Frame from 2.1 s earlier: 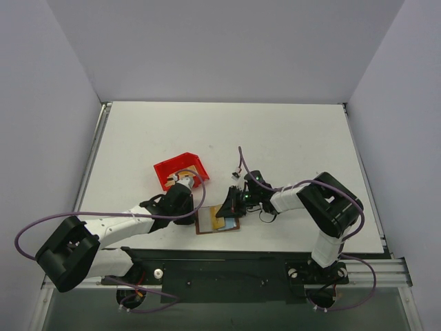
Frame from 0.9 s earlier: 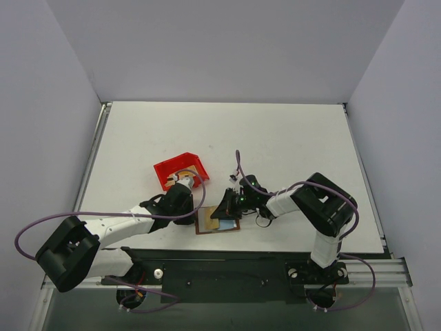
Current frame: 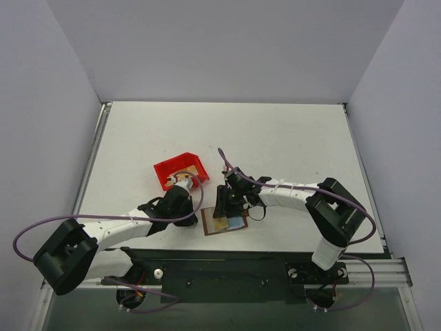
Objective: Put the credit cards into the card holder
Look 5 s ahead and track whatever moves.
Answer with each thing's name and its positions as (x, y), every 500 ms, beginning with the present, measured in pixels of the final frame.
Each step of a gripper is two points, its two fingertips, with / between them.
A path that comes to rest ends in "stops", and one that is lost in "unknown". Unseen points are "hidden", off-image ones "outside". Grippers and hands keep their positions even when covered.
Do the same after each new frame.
brown leather card holder: (225, 220) (231, 221) (227, 223) (228, 223) (230, 223) (231, 222) stops
robot's left gripper: (196, 220)/(196, 220) (197, 220)/(197, 220) (198, 220)/(198, 220) (202, 224)/(202, 224) (208, 227)/(208, 227) stops
robot's right gripper: (215, 217)/(221, 217) (221, 217)/(227, 217) (223, 215)/(230, 214) (231, 214)/(231, 214) (232, 218)/(232, 218) (227, 220)/(227, 220) (229, 218)/(229, 218) (231, 218)/(231, 218) (228, 219)/(228, 219) (231, 210)/(238, 208) (245, 212)/(257, 209)

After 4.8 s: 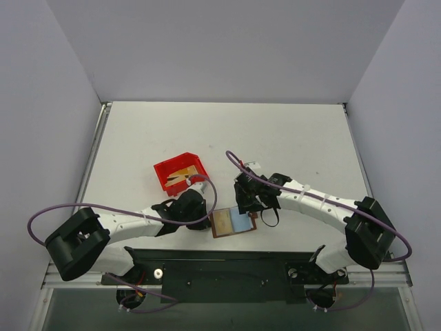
robot's left gripper: (210, 225)/(210, 225) (211, 224)/(211, 224) (211, 224)/(211, 224) (211, 224)/(211, 224) (211, 224)/(211, 224) (211, 224)/(211, 224) (213, 223)/(213, 223) (207, 226)/(207, 226) (202, 225)/(202, 225) (198, 224)/(198, 224) (199, 222)/(199, 222)
robot's right gripper: (243, 210)/(255, 208) (246, 215)/(258, 212) (252, 214)/(256, 213) (259, 214)/(259, 214) (257, 204)/(257, 204) (240, 207)/(240, 207) (228, 209)/(228, 209) (216, 224)/(216, 224) (209, 229)/(213, 229) (211, 213)/(215, 212) (237, 208)/(237, 208)

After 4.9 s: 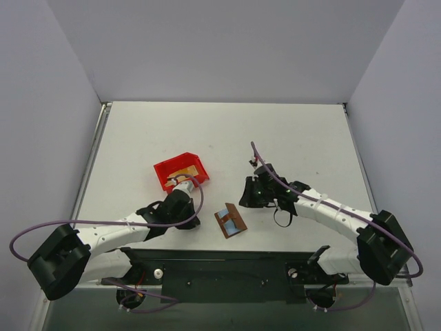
brown leather card holder: (231, 221) (229, 221) (227, 219) (227, 219) (227, 219) (228, 218) (228, 217) (226, 216) (228, 215) (251, 196) (261, 205)
robot's left gripper: (199, 222)/(199, 222) (199, 223)/(199, 223) (211, 209)/(211, 209) (218, 218)/(218, 218) (214, 227)/(214, 227) (216, 227)/(216, 227) (216, 227)/(216, 227) (217, 227)/(217, 227) (217, 226)/(217, 226) (211, 213)/(211, 213) (205, 215)/(205, 215)
robot's right gripper: (240, 203)/(240, 203) (227, 225)/(227, 225) (224, 222)/(224, 222) (223, 223)/(223, 223) (222, 222)/(223, 222) (236, 204)/(243, 204) (234, 215)/(241, 216) (226, 213)/(231, 214) (228, 214)/(228, 214) (251, 191)/(252, 191) (267, 205)/(268, 204)

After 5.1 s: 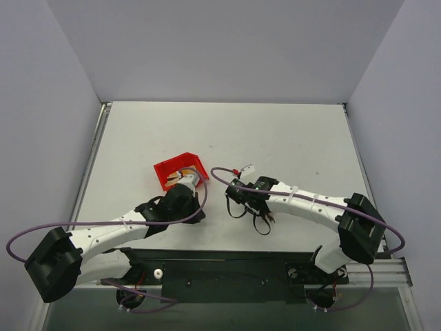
brown leather card holder: (263, 209) (251, 218) (247, 220) stops
robot's left gripper: (204, 215)/(204, 215) (202, 216)/(202, 216) (199, 214)/(199, 214) (207, 194)/(207, 194) (224, 197)/(224, 197) (240, 205)/(240, 205) (245, 207)/(245, 207) (247, 201)/(247, 201) (248, 214)/(248, 214) (245, 218)/(245, 218) (245, 218)/(245, 218)
robot's right gripper: (266, 207)/(266, 206) (252, 215)/(253, 215) (223, 228)/(232, 223) (236, 195)/(246, 193) (265, 200)/(273, 202) (265, 200)/(273, 201) (264, 200)/(271, 201) (265, 202)/(272, 203) (266, 201)/(272, 202) (261, 207)/(264, 207) (257, 212)/(258, 213)

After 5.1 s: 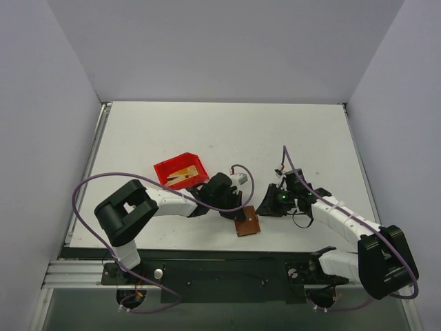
robot's right gripper: (257, 212)/(258, 213) (255, 214)/(257, 215) (251, 216)/(252, 216) (248, 218)/(249, 218) (252, 213)/(252, 213) (254, 216)/(255, 216) (254, 217)/(255, 218) (253, 218)/(254, 218) stops

